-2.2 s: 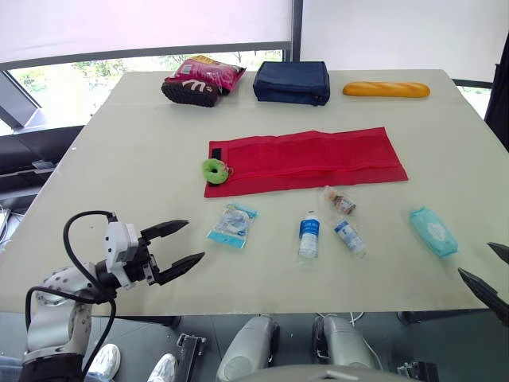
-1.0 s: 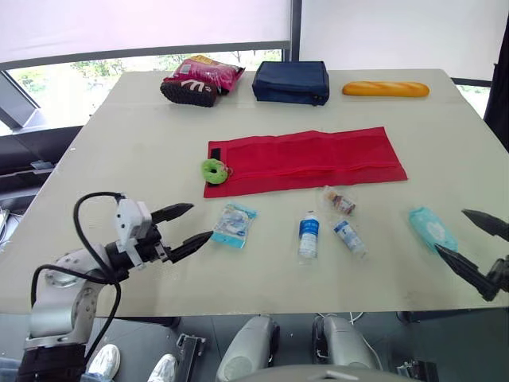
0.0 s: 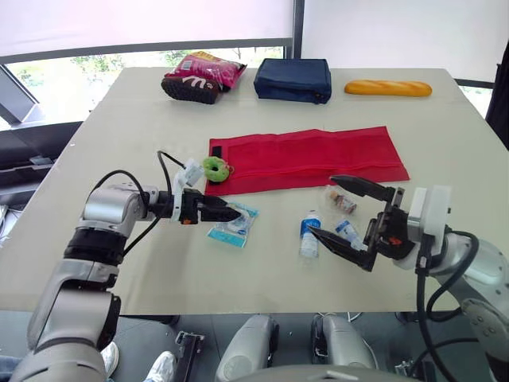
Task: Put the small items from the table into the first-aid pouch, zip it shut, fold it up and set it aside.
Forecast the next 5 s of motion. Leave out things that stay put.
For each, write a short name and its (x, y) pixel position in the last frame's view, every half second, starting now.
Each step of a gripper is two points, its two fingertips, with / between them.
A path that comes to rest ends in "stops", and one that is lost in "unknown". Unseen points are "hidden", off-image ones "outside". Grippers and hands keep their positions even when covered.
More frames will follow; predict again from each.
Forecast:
green plush ring zipper pull: (215, 170) (212, 170) hidden hidden hidden hidden (207, 169) (206, 167) (202, 165) (211, 173) (218, 179)
light blue plastic packet: (233, 224) (236, 222) (274, 180) (289, 169) (296, 169) (309, 169) (318, 166) (321, 163) (322, 162) (305, 175) (276, 193)
left gripper: (229, 204)/(242, 214) (235, 210)/(238, 214) (271, 173)/(273, 175) (271, 162)/(277, 168) (261, 161)/(272, 170) (237, 161)/(253, 177) (220, 153)/(238, 181) (216, 148)/(235, 178) (211, 146)/(225, 167) (228, 165)/(237, 174) (243, 178)/(249, 183)
right gripper: (329, 177)/(306, 225) (329, 175)/(306, 222) (314, 166)/(288, 185) (309, 166)/(290, 175) (308, 168)/(298, 173) (315, 169)/(311, 171) (325, 166)/(322, 168) (328, 163)/(324, 165) (329, 162)/(326, 164) (312, 175)/(309, 177) (281, 191)/(279, 193)

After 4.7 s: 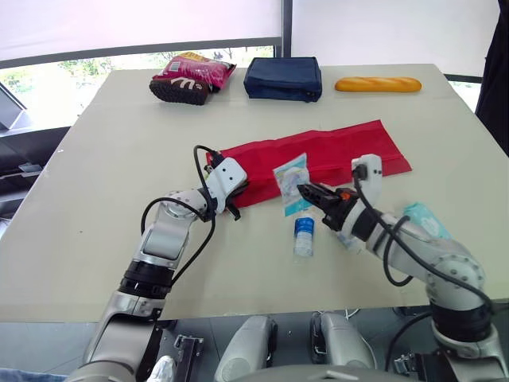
red first-aid pouch: (307, 162) (309, 161) (307, 161) (305, 161) (303, 161) (302, 161) (290, 161) (285, 162) (291, 162) (296, 165) (296, 166)
green plush ring zipper pull: (218, 180) (219, 178) (219, 178) (219, 177) (219, 178) (218, 181) (224, 200) (219, 201) (223, 201) (230, 208) (235, 212)
light blue plastic packet: (293, 185) (264, 199) (261, 199) (258, 200) (256, 199) (257, 196) (252, 192) (248, 187) (252, 190) (255, 192) (250, 185)
bottle with blue label: (304, 235) (301, 235) (298, 232) (295, 229) stops
corked vial in clear bag: hidden (335, 201) (333, 201) (331, 201) (329, 201) (329, 201) hidden hidden (321, 197) (324, 199) (328, 202)
left gripper: (242, 178)/(248, 183) (243, 177)/(249, 182) (245, 181)/(250, 185) (247, 184)/(252, 188) (249, 186)/(254, 190) (252, 186)/(255, 190) (248, 188)/(250, 191) (242, 184)/(244, 187) (247, 184)/(248, 187) (255, 190)/(256, 193) (256, 192)/(258, 195)
right gripper: (300, 184)/(297, 186) (269, 196)/(266, 198) (266, 193)/(264, 196) (264, 190)/(262, 193) (262, 187)/(260, 190) (261, 183)/(259, 186) (254, 178)/(251, 182) (262, 169)/(260, 172) (260, 188)/(257, 191) (255, 197)/(252, 201) (253, 192)/(249, 196)

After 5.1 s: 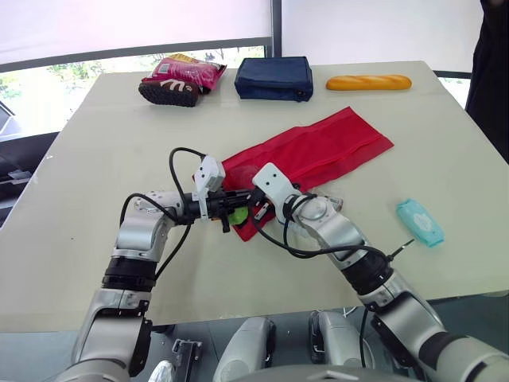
red first-aid pouch: (296, 166) (297, 166) (275, 174) (259, 178) (257, 178) (258, 178) (260, 177) (263, 177) (268, 177) (273, 175) (278, 175)
green plush ring zipper pull: (235, 213) (235, 213) (202, 214) (165, 209) (161, 202) (161, 203) hidden hidden hidden hidden (175, 189)
light blue plastic packet: (248, 184) (247, 180) (220, 191) (188, 189) (187, 182) hidden hidden hidden hidden hidden hidden
left gripper: (256, 192)/(258, 195) (255, 193)/(257, 196) (227, 201)/(229, 203) (189, 197)/(192, 201) (203, 180)/(213, 206) (243, 172)/(253, 195) (249, 181)/(253, 185) (254, 186)/(255, 189) (257, 184)/(260, 188) (262, 181)/(265, 185) (270, 184)/(271, 187)
right gripper: (252, 191)/(249, 195) (251, 188)/(247, 192) (282, 182)/(280, 185) (330, 184)/(324, 196) (339, 177)/(317, 214) (340, 177)/(317, 212) (350, 172)/(324, 206) (372, 185)/(342, 217) (448, 223)/(417, 260) (471, 232)/(439, 275) (399, 225)/(374, 260)

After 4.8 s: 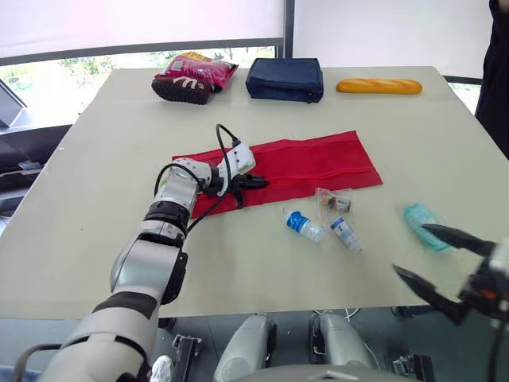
red first-aid pouch: (276, 172) (281, 179) (285, 185) (289, 187) (297, 197) (297, 199) (296, 197) stops
green plush ring zipper pull: (173, 187) (177, 193) (181, 197) (186, 199) hidden hidden (204, 229) (204, 226) (193, 216) (190, 214) (188, 213)
bottle with blue label: (305, 226) (304, 226) (305, 227) (304, 215) (307, 211) (302, 201) (296, 192) hidden (291, 189) (288, 187) (284, 184)
small white and blue tube: (346, 235) hidden hidden hidden hidden hidden (352, 257) stops
corked vial in clear bag: (336, 203) (337, 205) (338, 207) (337, 210) (354, 214) (353, 216) (348, 218) (348, 219) hidden hidden hidden
left gripper: (267, 181)/(269, 184) (273, 189)/(275, 192) (278, 196)/(280, 199) (282, 198)/(284, 201) (294, 203)/(297, 206) (295, 198)/(297, 201) (292, 191)/(295, 194) (290, 187)/(293, 190) (287, 194)/(289, 197) (286, 197)/(288, 200) (286, 199)/(287, 202)
right gripper: (421, 225)/(392, 265) (365, 226)/(346, 251) (323, 229)/(313, 241) (321, 223)/(313, 230) (318, 215)/(310, 222) (307, 205)/(299, 212) (297, 194)/(286, 204) (297, 190)/(281, 201) (305, 191)/(284, 204) (302, 192)/(286, 202) (296, 193)/(287, 200)

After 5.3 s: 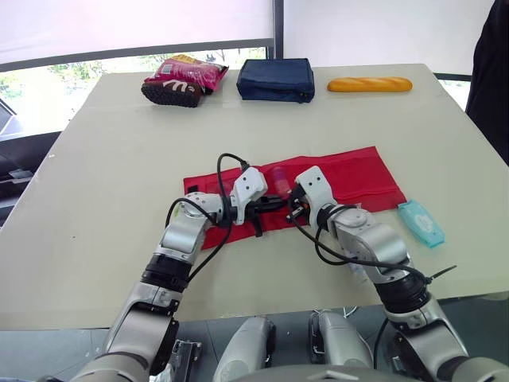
red first-aid pouch: (293, 193) (293, 191) (290, 188) (289, 186) (292, 185) (296, 185) (297, 184) (297, 183) (297, 183) (297, 186) (297, 188)
green plush ring zipper pull: (187, 213) (187, 211) (185, 206) (184, 203) (186, 201) (189, 199) (191, 199) (194, 201) (197, 207) (199, 214) (199, 215)
light blue plastic packet: (228, 196) (227, 193) (223, 187) (221, 184) (223, 183) (225, 182) (227, 182) (229, 183) (231, 187) hidden hidden
bottle with blue label: (282, 182) (281, 180) (278, 176) (277, 174) (279, 174) (282, 173) (284, 173) (286, 173) (286, 175) (286, 177) (284, 178)
small white and blue tube: (354, 259) (355, 259) (357, 259) (360, 259) (365, 259) (371, 258) (360, 246) (326, 216) (309, 192) (303, 178) (301, 175)
left gripper: (285, 200)/(287, 203) (284, 197)/(286, 200) (281, 192)/(282, 195) (279, 191)/(281, 193) (282, 190)/(284, 193) (284, 189)/(286, 192) (287, 189)/(289, 192) (289, 189)/(292, 192) (293, 193)/(295, 196) stops
right gripper: (292, 193)/(288, 198) (320, 195)/(309, 205) (408, 221)/(382, 247) (471, 266)/(440, 298) (438, 265)/(413, 285) (405, 263)/(386, 273) (370, 249)/(357, 253) (334, 216)/(324, 222) (308, 184)/(301, 189) (302, 172)/(295, 177) (300, 170)/(293, 175)

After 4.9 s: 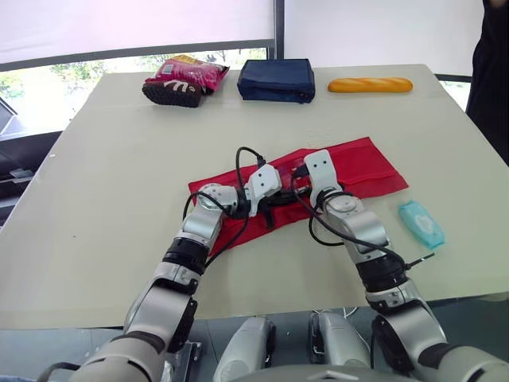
green plush ring zipper pull: (200, 216) (196, 209) (195, 208) (193, 204) (191, 201) (189, 198) (190, 197) (190, 197) (191, 197) (194, 198) (198, 200)
corked vial in clear bag: hidden hidden hidden hidden hidden (350, 221) (352, 222) (351, 221) (353, 225) (347, 221) (334, 206)
left gripper: (295, 196)/(297, 199) (292, 194)/(294, 197) (289, 191)/(291, 194) (287, 191)/(289, 194) (285, 190)/(287, 193) (284, 190)/(287, 193) (285, 190)/(288, 193) (285, 190)/(287, 192) (286, 189)/(288, 192) (289, 190)/(291, 193) (293, 191)/(295, 193)
right gripper: (300, 168)/(293, 173) (300, 177)/(294, 182) (302, 181)/(286, 193) (382, 211)/(363, 231) (461, 241)/(440, 268) (485, 249)/(465, 282) (424, 223)/(412, 260) (377, 208)/(373, 244) (362, 212)/(361, 239) (359, 218)/(355, 230) (347, 209)/(340, 219)

